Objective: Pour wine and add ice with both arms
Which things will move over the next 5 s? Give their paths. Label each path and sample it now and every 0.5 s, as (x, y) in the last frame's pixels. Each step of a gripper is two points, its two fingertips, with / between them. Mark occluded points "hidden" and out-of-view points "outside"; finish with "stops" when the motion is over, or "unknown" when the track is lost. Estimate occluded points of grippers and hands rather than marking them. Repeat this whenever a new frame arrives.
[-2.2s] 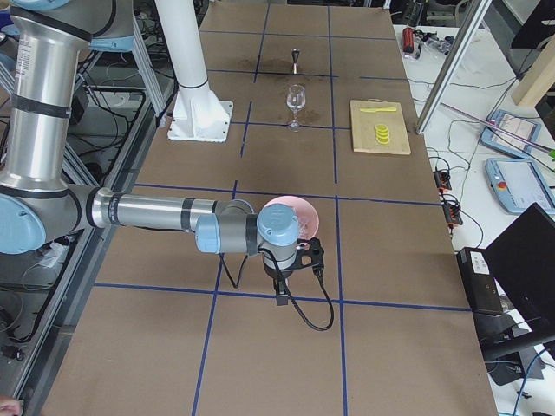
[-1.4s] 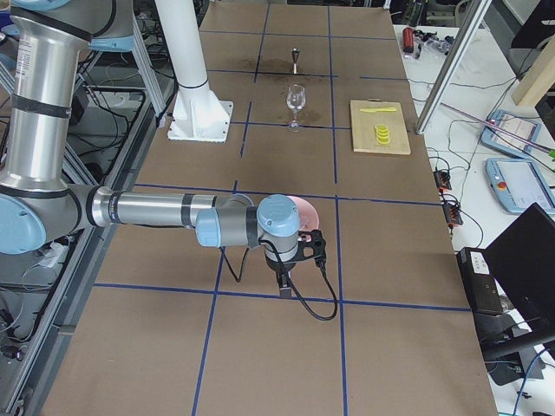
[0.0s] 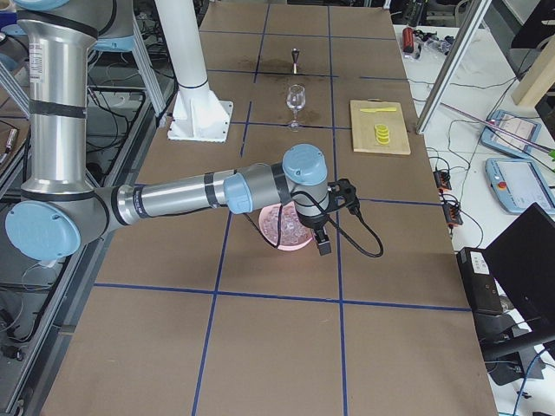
robot's left gripper: outside (327, 3)/(320, 9) (321, 25)/(316, 31) (310, 37)/(307, 45) (301, 45)/(298, 54) (299, 52)/(296, 62) (297, 57)/(295, 67) (296, 62)/(294, 68) stops

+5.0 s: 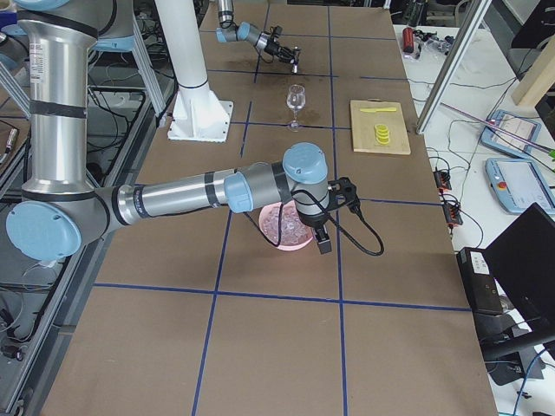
steel jigger: (296, 60) (297, 56) (293, 52) (289, 49) (289, 53) (291, 58) (297, 64) (296, 68) (294, 70) (292, 73) (291, 74)
robot's left gripper: (295, 64)/(295, 66) (297, 60)/(296, 62) (297, 52)/(295, 54) (290, 53)/(287, 55) (285, 60)/(281, 62) (293, 64)/(288, 65) (299, 72)/(295, 73) (297, 77)/(293, 78) (292, 82)/(288, 83) stops

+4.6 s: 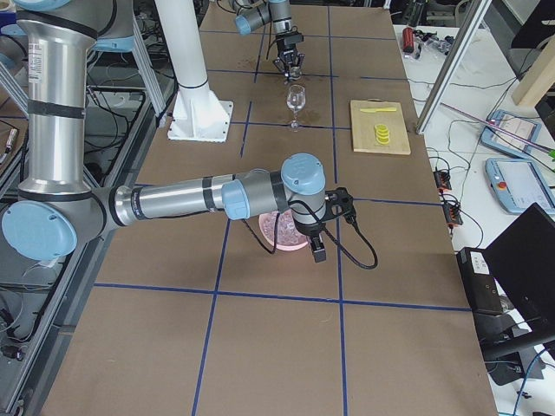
steel jigger: (292, 74) (291, 75) (290, 75) (289, 75) (288, 75) (286, 75) (289, 76) (291, 77) (293, 75) (297, 68) (305, 54)
robot's left gripper: (292, 84)/(288, 85) (291, 85)/(286, 86) (289, 83)/(285, 85) (285, 84)/(281, 85) (283, 83)/(279, 84) (283, 81)/(279, 83) (283, 82)/(279, 83) (287, 82)/(283, 84) (289, 82)/(285, 83) (292, 74)/(288, 75) (304, 61)/(300, 62)

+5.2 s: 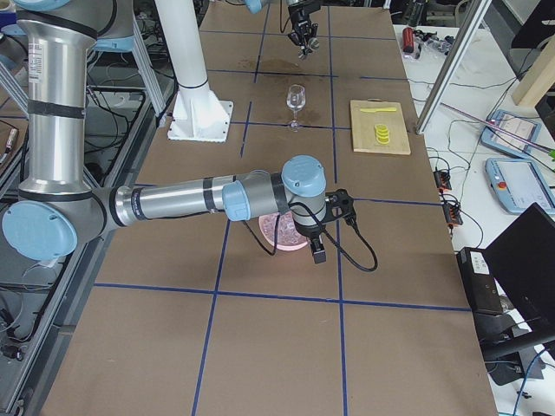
steel jigger: (310, 47) (311, 39) (312, 31) (314, 24) (307, 37) (301, 50) (297, 57) (295, 60) stops
robot's left gripper: (307, 56)/(304, 58) (310, 41)/(307, 43) (312, 28)/(310, 30) (314, 29)/(313, 30) (305, 43)/(304, 44) (300, 55)/(299, 57) (296, 61)/(296, 63) (295, 64)/(294, 66) (294, 65)/(293, 67) (294, 62)/(291, 68) (295, 54)/(293, 61)

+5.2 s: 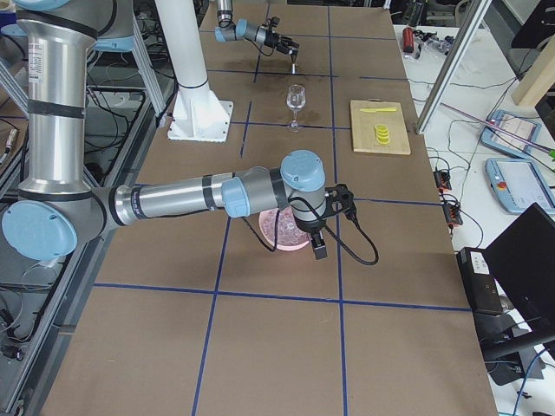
robot's left gripper: (296, 50)/(294, 56) (297, 43)/(294, 49) (304, 37)/(298, 43) (324, 28)/(317, 38) (337, 9)/(331, 19) (332, 3)/(330, 13) outside/(314, 6) (299, 4)/(299, 9) stops
robot's right gripper: (309, 226)/(319, 254) (309, 226)/(319, 254) (309, 226)/(319, 254) (309, 226)/(319, 254) (309, 226)/(319, 254) (309, 226)/(318, 255) (308, 226)/(318, 254) (308, 203)/(314, 230) (302, 192)/(306, 216) (289, 200)/(295, 220) (286, 204)/(293, 221)

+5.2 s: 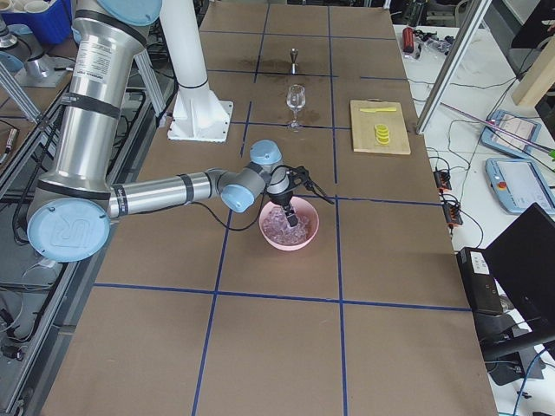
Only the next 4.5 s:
clear ice cube: (292, 232) (292, 232) (292, 232) (292, 232) (292, 232) (293, 230) (293, 226) (301, 203) (311, 179) (316, 166)
robot's right gripper: (285, 209)/(294, 225) (283, 212)/(291, 227) (284, 213)/(291, 228) (286, 215)/(293, 229) (286, 220)/(292, 234) (288, 224)/(291, 231) (290, 223)/(292, 227) (296, 200)/(298, 204) (305, 176)/(307, 180) (312, 146)/(314, 150)

